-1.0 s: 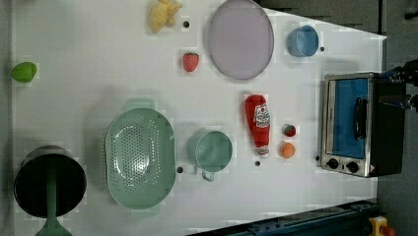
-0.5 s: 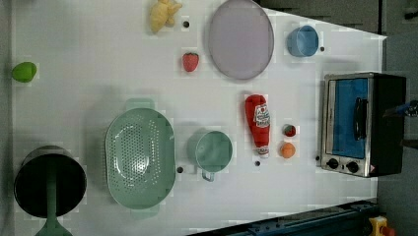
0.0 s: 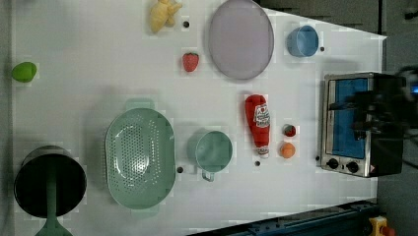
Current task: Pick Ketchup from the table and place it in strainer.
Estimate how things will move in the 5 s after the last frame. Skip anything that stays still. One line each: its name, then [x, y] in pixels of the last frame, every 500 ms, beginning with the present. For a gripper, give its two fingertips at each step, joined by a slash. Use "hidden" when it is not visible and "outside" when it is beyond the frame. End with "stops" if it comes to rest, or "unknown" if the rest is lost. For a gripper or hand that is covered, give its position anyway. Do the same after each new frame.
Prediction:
red ketchup bottle: [259, 123] [259, 123] [259, 123] [260, 123] [263, 119] [285, 111] [302, 105] [229, 134] [178, 154] [145, 156] [140, 155]
black two-finger gripper: [329, 107]/[351, 126] [280, 118]/[290, 119] [267, 119]/[281, 120] [249, 127]/[270, 126] [249, 125]/[268, 124] [268, 117]/[288, 118] [281, 112]/[304, 115] [207, 142]/[228, 150] [155, 160]/[177, 164] [141, 159]/[164, 162] [209, 139]/[233, 142]

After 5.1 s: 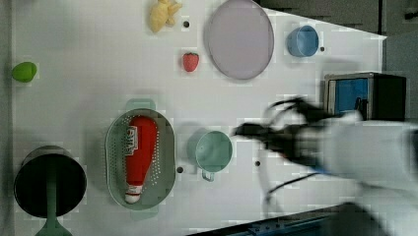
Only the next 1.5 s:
black two-finger gripper: [232, 132]/[256, 136] [352, 104]/[372, 129] [407, 99]/[416, 128] [401, 107]/[413, 140]

